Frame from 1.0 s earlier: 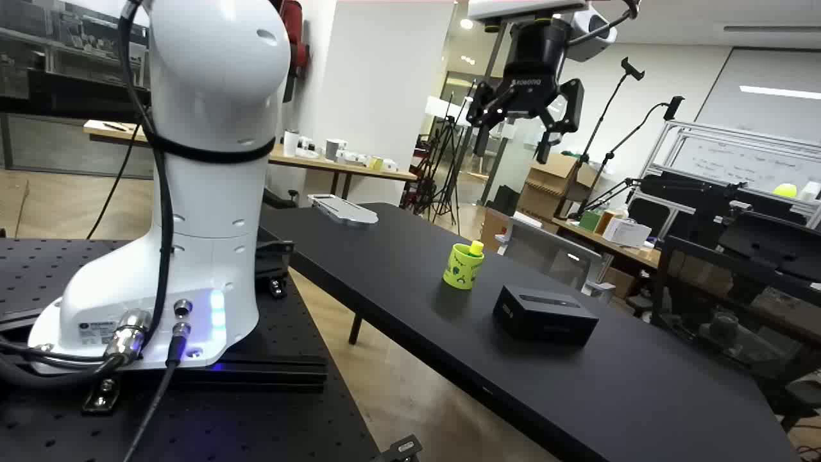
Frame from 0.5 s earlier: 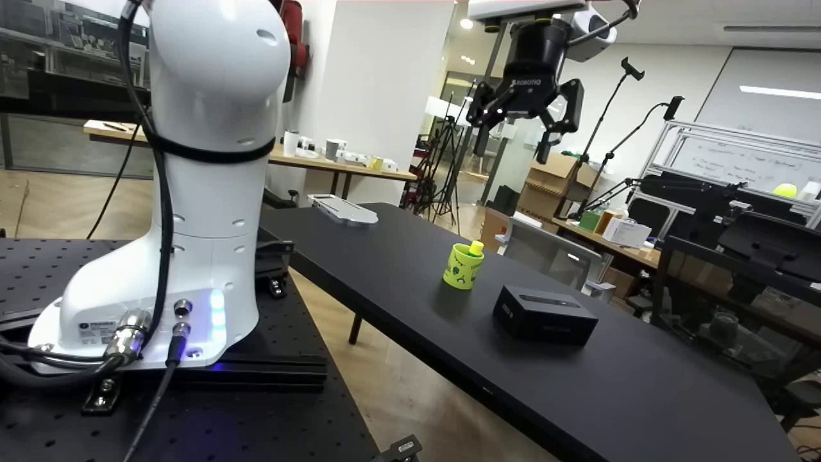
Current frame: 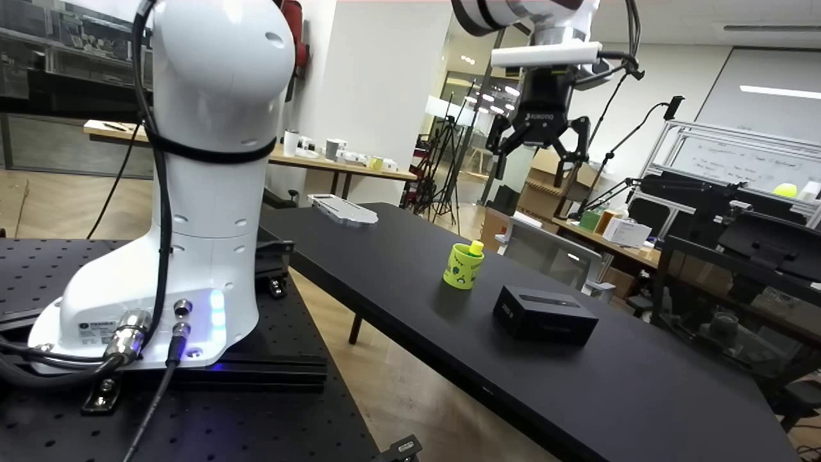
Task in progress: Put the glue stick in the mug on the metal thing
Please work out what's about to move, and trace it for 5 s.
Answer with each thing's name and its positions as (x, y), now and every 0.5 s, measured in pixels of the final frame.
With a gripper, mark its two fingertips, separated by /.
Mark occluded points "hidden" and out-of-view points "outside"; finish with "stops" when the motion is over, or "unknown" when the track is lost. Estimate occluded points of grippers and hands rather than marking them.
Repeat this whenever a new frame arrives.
green and yellow glue stick: (470, 263) (470, 263) (470, 263) (470, 263) (470, 263) (470, 263) (471, 260) (473, 248) (457, 222) (440, 201) (420, 201)
gripper: (556, 185)/(502, 179) (543, 212)/(501, 205) (517, 220)/(483, 211) (519, 224)/(485, 214) (508, 242)/(478, 231) (490, 250)/(468, 240) (483, 247)/(473, 242) (491, 233)/(481, 227) (490, 195)/(478, 191) (445, 184)/(435, 181) (433, 186)/(423, 183)

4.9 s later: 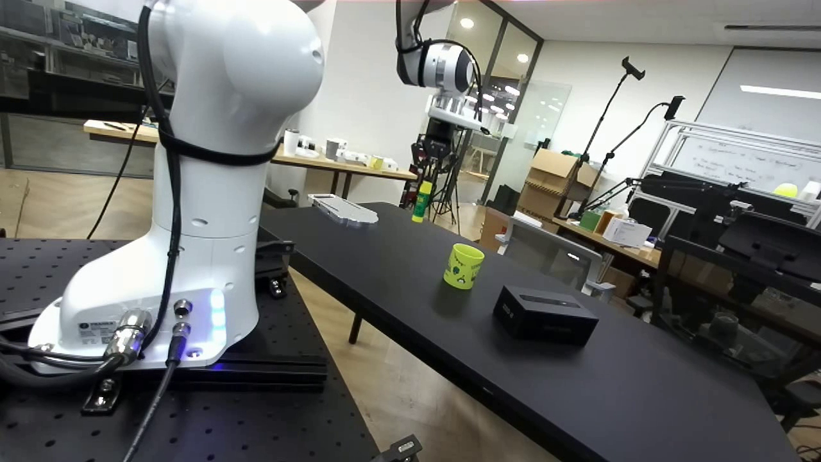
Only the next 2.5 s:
green and yellow glue stick: (422, 201) (407, 199) (391, 197) (378, 196) (377, 205) (375, 204)
gripper: (432, 186)/(422, 183) (430, 187)/(420, 184) (405, 184)/(396, 182) (386, 182)/(379, 181) (385, 189)/(379, 189) (390, 182)/(376, 179)

